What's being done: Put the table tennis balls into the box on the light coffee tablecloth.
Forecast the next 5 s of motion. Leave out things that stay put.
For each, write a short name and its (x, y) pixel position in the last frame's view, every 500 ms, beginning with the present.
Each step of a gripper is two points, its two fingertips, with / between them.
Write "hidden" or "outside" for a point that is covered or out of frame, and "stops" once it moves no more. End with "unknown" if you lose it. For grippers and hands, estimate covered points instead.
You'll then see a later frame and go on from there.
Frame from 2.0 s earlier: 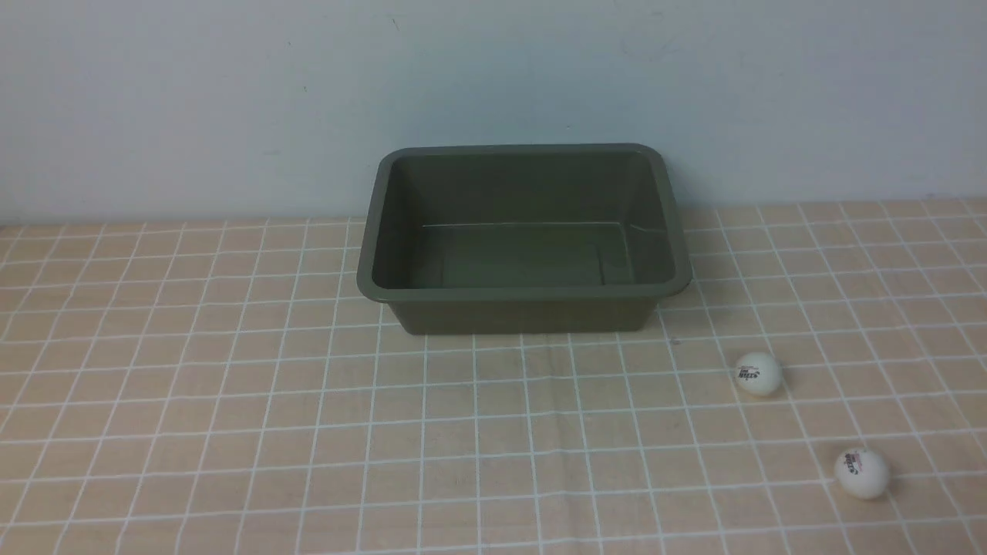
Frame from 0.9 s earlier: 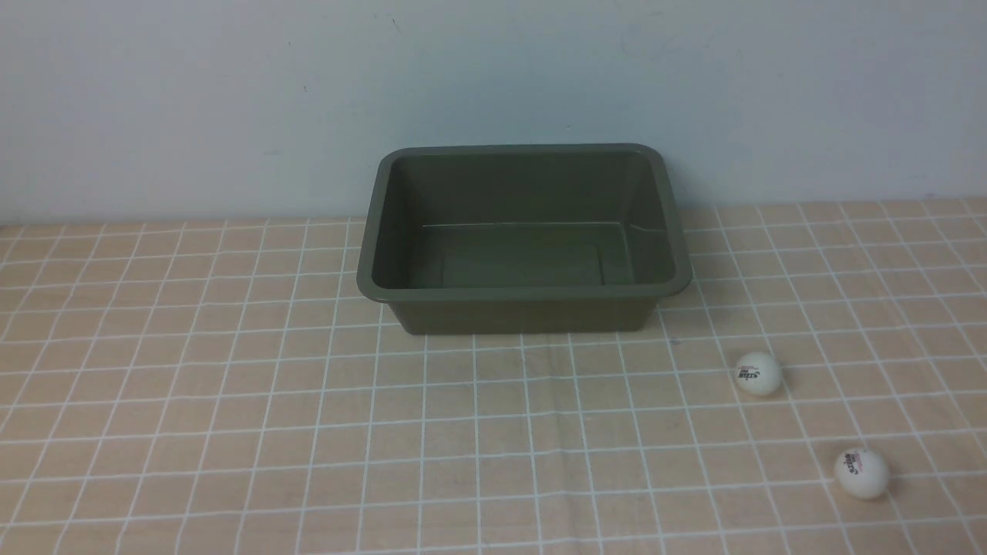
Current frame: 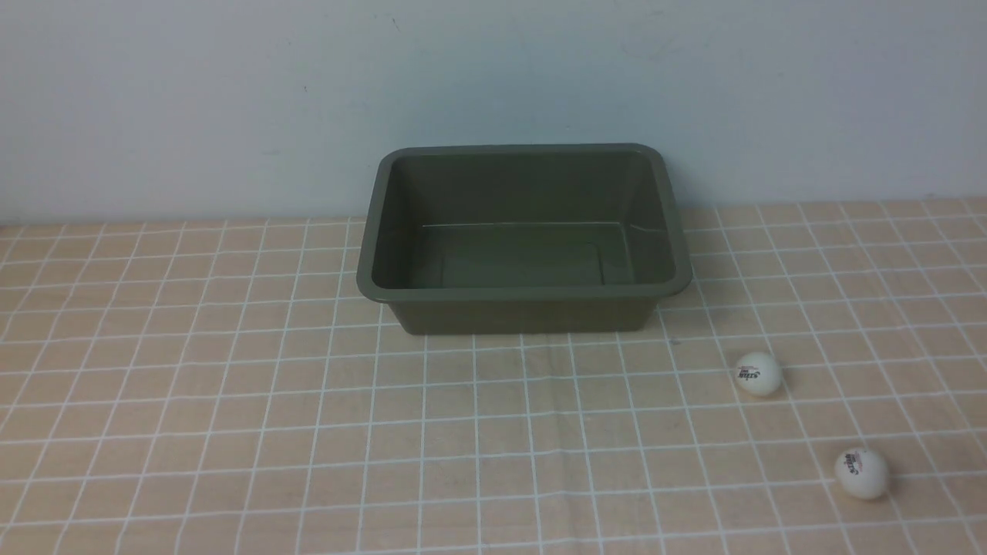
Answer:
white table tennis ball: (862, 473) (862, 473) (862, 473) (862, 473) (862, 473) (862, 473) (862, 473) (862, 473) (862, 473) (864, 463) (858, 402)
robot's right gripper: outside outside outside outside (909, 448)/(909, 448) (893, 420)/(914, 414) (861, 440)/(922, 422) (847, 454)/(906, 434) (840, 476)/(897, 456) (838, 492)/(888, 475) (836, 427)/(879, 414)

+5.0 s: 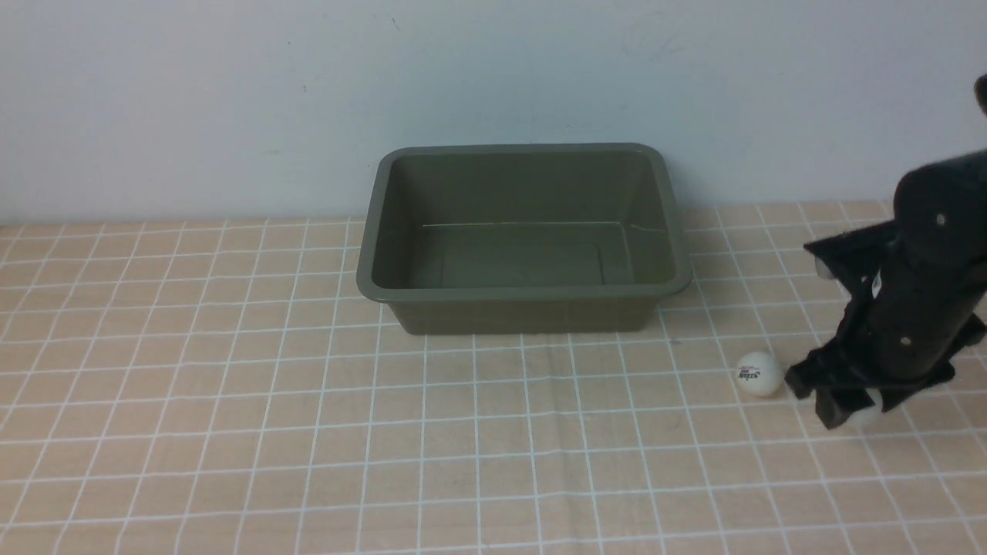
white table tennis ball: (858, 402) (731, 224) (597, 237) (569, 289) (536, 297) (512, 296) (484, 298) (453, 299) (462, 300) (478, 298) (477, 298)
white table tennis ball: (757, 373) (757, 373) (757, 373) (757, 373) (757, 373) (757, 373) (757, 373) (757, 373) (757, 377) (768, 368) (718, 219)
robot's right gripper: (836, 427)/(879, 414) (704, 242)/(742, 236) (575, 251)/(607, 239) (566, 262)/(606, 248) (669, 123)/(719, 104) (807, 258)/(862, 240) (774, 350)/(825, 334) (746, 379)/(793, 366) (725, 376)/(770, 362) (743, 380)/(777, 369) (715, 210)/(752, 204)

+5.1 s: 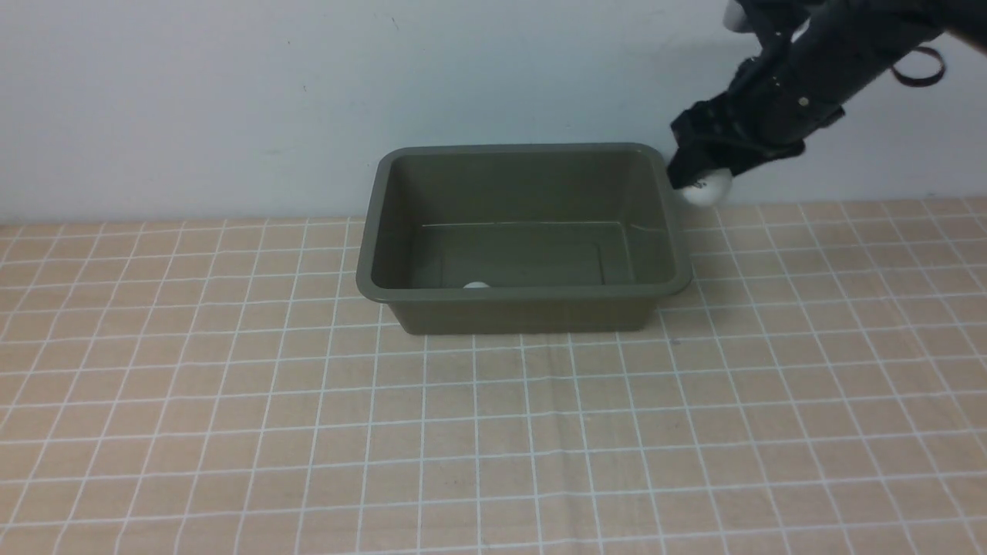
white table tennis ball: (705, 182) (601, 227) (585, 268) hidden (554, 298) stops
robot's right gripper: (683, 182)/(719, 177) (561, 250)/(591, 239) (556, 264)/(595, 251) (641, 64)/(672, 43) outside outside outside outside outside outside outside

